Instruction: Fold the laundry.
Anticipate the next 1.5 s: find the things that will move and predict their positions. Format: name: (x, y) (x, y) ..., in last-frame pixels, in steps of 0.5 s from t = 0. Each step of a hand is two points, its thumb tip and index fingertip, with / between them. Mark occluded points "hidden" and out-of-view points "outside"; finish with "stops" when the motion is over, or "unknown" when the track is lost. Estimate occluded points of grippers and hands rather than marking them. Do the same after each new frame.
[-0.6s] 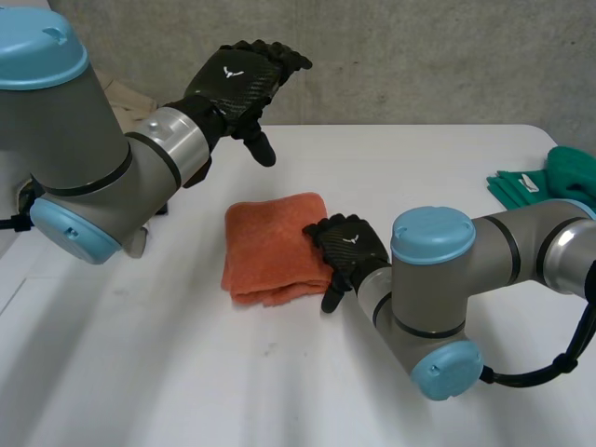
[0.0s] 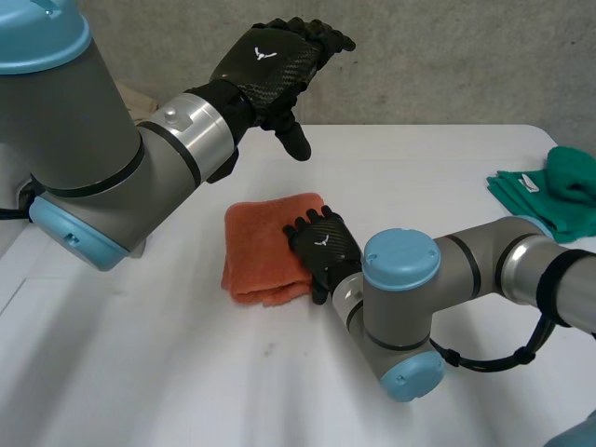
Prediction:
folded orange towel: (277, 249) (273, 225) (457, 70) (552, 125)
left black-gloved robot hand: (304, 157)/(353, 46) (299, 157)/(346, 47) (290, 145)/(333, 30) (293, 157)/(335, 47)
right black-gloved robot hand: (318, 301)/(286, 229) (303, 246)/(282, 199) (487, 88)/(486, 40) outside

